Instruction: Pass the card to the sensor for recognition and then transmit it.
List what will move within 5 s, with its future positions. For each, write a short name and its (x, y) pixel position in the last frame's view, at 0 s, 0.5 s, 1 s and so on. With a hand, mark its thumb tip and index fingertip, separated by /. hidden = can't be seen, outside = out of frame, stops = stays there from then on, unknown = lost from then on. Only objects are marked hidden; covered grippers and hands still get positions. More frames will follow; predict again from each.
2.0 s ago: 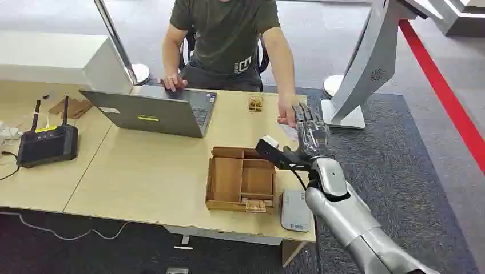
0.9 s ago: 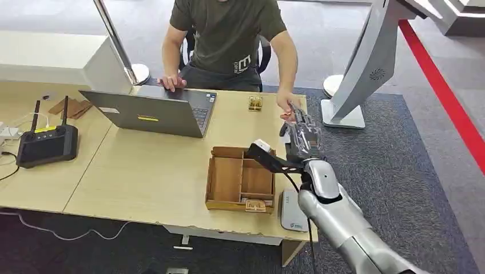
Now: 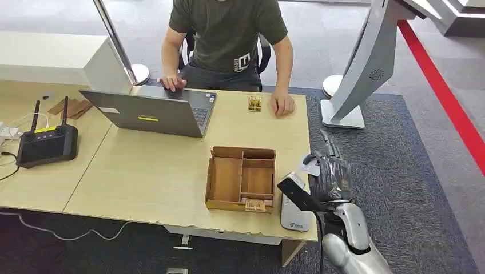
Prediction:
white card: (311, 166) (313, 167) (301, 189) (291, 201) (289, 211) (289, 214) (289, 211) (293, 194) (294, 155) (290, 118) (283, 108)
robot hand: (308, 168)/(305, 162) (311, 170)/(307, 163) (299, 190)/(296, 183) (289, 205)/(286, 198) (287, 214)/(284, 208) (286, 217)/(283, 211) (287, 214)/(284, 208) (290, 197)/(286, 191) (291, 159)/(287, 153) (287, 127)/(284, 116) (277, 124)/(279, 102)
human hand on the right: (274, 107)/(278, 116) (273, 107)/(277, 117) (272, 107)/(277, 117) (272, 107)/(277, 116) (272, 107)/(277, 116) (272, 107)/(277, 116) (272, 107)/(277, 116) (272, 107)/(277, 116) (272, 103)/(280, 115) (271, 99)/(282, 111) (270, 96)/(280, 101)

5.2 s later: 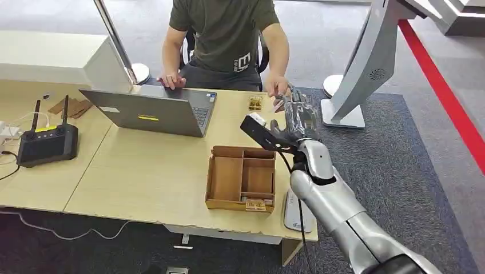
white card: (280, 104) (258, 93) (273, 100) (277, 99) (279, 101) hidden hidden hidden hidden hidden hidden
robot hand: (274, 123)/(277, 97) (257, 163)/(268, 116) (259, 192)/(268, 139) (255, 219)/(249, 167) (252, 234)/(238, 183) (252, 234)/(241, 185) (247, 230)/(236, 184) (241, 228)/(229, 184) (238, 225)/(225, 183) (237, 219)/(225, 179) (227, 220)/(214, 181)
human hand on the right: (270, 95)/(279, 98) (261, 86)/(265, 87) (269, 94)/(275, 93) (270, 95)/(279, 92) (269, 95)/(281, 100) (269, 102)/(277, 114) (269, 106)/(274, 117) (268, 103)/(272, 114) stops

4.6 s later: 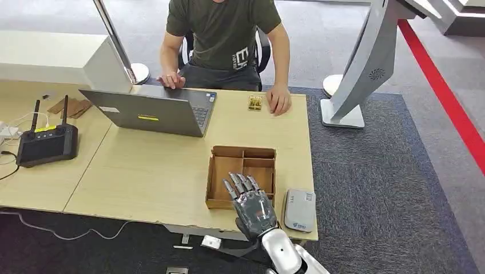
robot hand: (236, 219)/(224, 180) (225, 220)/(211, 182) (233, 215)/(225, 173) (249, 213)/(244, 170) (252, 216)/(246, 173) (253, 220)/(245, 178) (252, 220)/(244, 178) (250, 220)/(243, 179) (248, 220)/(242, 179) (248, 219)/(243, 178) (250, 215)/(246, 183)

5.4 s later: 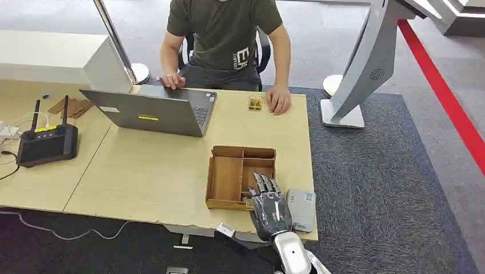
small engraved wooden card: (255, 205) hidden hidden hidden (238, 152) hidden hidden hidden hidden (243, 86) (236, 97)
robot hand: (252, 211)/(249, 191) (252, 207)/(249, 196) (250, 200)/(247, 193) (246, 182)/(241, 175) (236, 154)/(230, 147) (223, 140)/(217, 133) (218, 141)/(213, 133) (219, 137)/(217, 121) (221, 130)/(221, 104) (233, 129)/(225, 105) (254, 132)/(271, 89)
human hand on the right: (268, 101)/(271, 112) (268, 101)/(271, 112) (268, 101)/(271, 112) (268, 101)/(271, 112) (267, 100)/(271, 111) (232, 103)/(237, 113) (209, 119)/(216, 125) (213, 124)/(221, 128) (222, 114)/(230, 118) (243, 82)/(246, 86) (236, 91)/(240, 93)

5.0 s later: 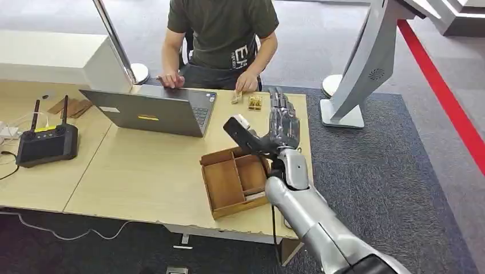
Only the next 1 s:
robot hand: (254, 132)/(271, 89) (346, 147)/(363, 161) outside
human hand on the right: (236, 91)/(240, 93) (239, 89)/(235, 92) (266, 94)/(269, 102)

